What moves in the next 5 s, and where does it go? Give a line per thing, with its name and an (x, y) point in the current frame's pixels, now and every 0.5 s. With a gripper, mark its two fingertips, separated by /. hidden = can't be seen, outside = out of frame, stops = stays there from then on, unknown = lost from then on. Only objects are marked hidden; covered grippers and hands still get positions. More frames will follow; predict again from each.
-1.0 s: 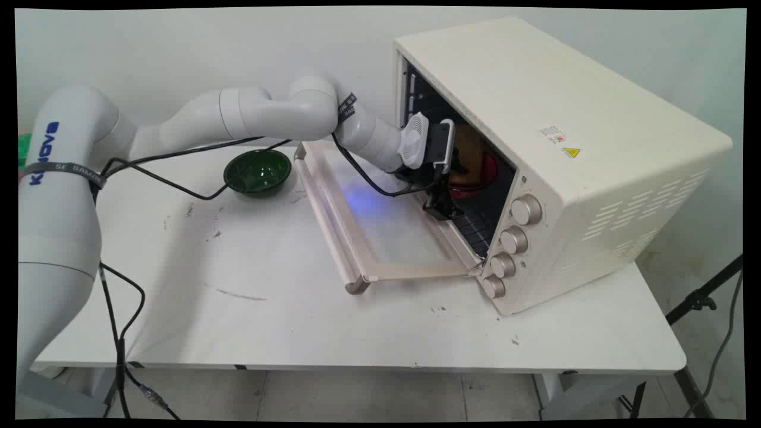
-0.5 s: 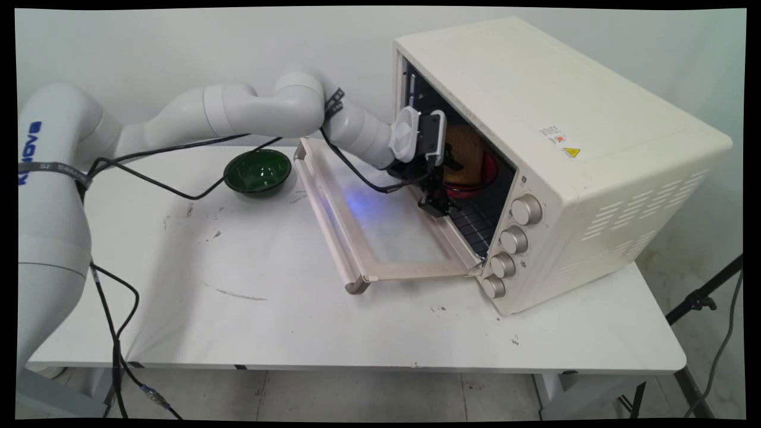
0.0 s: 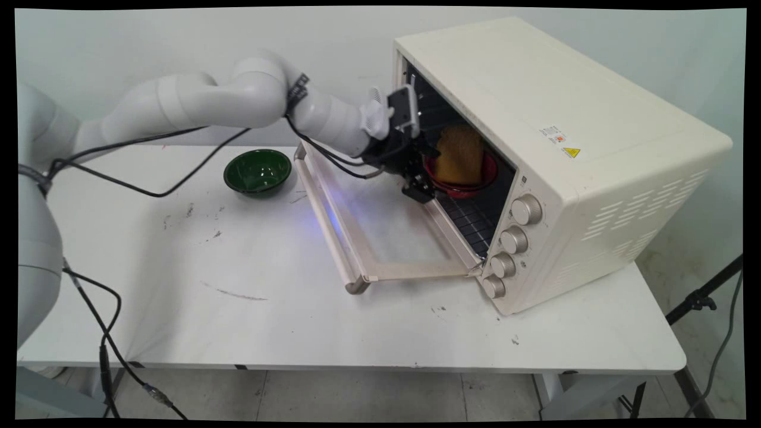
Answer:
glass oven door with handle: (380, 210) (380, 210) (380, 210) (380, 210) (380, 210) (380, 210) (380, 210) (381, 210) (382, 208) (386, 198) (397, 183)
black two-finger robot gripper: (436, 153)/(444, 196) (393, 146)/(403, 184) (351, 139)/(363, 173) (309, 163)/(313, 176) (275, 185)/(272, 191) (275, 200)/(271, 206) (293, 210)/(289, 216) (314, 214)/(310, 221) (331, 215)/(327, 222) (345, 201)/(341, 208) (362, 172)/(358, 180)

